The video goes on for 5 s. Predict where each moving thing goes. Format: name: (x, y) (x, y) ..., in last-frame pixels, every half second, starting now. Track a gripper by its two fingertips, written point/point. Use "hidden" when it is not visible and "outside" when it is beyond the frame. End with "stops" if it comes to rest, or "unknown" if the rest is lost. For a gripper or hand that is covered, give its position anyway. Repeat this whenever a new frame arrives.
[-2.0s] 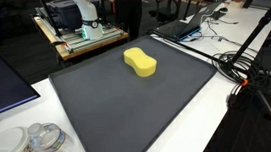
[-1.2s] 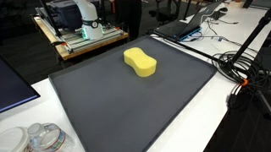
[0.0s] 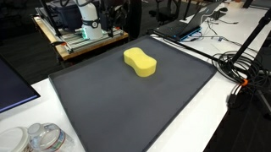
gripper: (110, 36)/(122, 25) (130, 45)/(138, 33) (148, 49)/(149, 38) (162, 51)/(158, 41) (172, 47)/(166, 38) (172, 42)/(170, 35) (167, 33)/(169, 30) (151, 25)/(156, 24) (133, 20)/(140, 18) (121, 17)/(128, 13) (114, 22)/(121, 14)

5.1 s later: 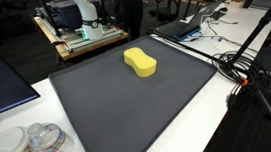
yellow sponge: (140, 62) (140, 62) (140, 62) (140, 62) (140, 62) (140, 62) (141, 63) (143, 57) (146, 42) (146, 27) (145, 13)
gripper: (114, 23)/(121, 15) (123, 34)/(131, 24) (126, 45)/(133, 34) (131, 53)/(138, 42) (136, 68)/(141, 56) (136, 75)/(141, 64) (139, 74)/(142, 66) (143, 68)/(144, 66) (148, 52)/(148, 52) (148, 30)/(148, 30) (147, 5)/(147, 5)

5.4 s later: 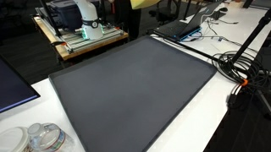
yellow sponge: (145, 1) (147, 5) (148, 8) (148, 20) (151, 64) (152, 70) stops
gripper: outside outside outside outside outside outside outside/(147, 10) (141, 12)/(144, 19) (144, 20)/(144, 22) (148, 31)/(147, 28) (157, 40)/(155, 35)

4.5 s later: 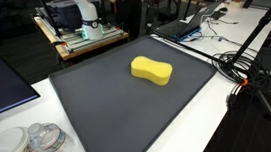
gripper: (148, 32)/(147, 29) (158, 40)/(156, 35) (174, 39)/(171, 35) (187, 36)/(188, 34) (187, 34)/(193, 35) (187, 34)/(197, 36) (184, 39)/(194, 39) (170, 51)/(177, 44) (164, 62)/(167, 49) (160, 72)/(162, 56) (157, 85)/(160, 69)

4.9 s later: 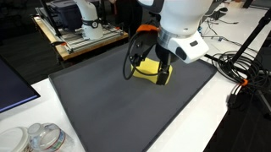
gripper: (157, 84)/(160, 67) (155, 84)/(160, 67) (150, 77)/(157, 60) (133, 70)/(142, 55) (117, 63)/(129, 51) (112, 57)/(125, 47) (118, 51)/(130, 42) (123, 52)/(134, 42) (126, 60)/(138, 50) (126, 70)/(137, 60) (133, 73)/(143, 63)

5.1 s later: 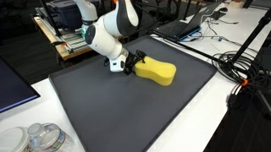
yellow sponge: (155, 71) (163, 68) (164, 58) (160, 40) (158, 18) (148, 14) (133, 23) (117, 33) (110, 42) (103, 52) (97, 62)
gripper: (135, 73)/(144, 63) (144, 67)/(148, 62) (146, 55)/(147, 53) (143, 35)/(144, 34) (139, 10)/(140, 10) outside outside outside outside outside/(134, 2) (118, 5)/(130, 13)

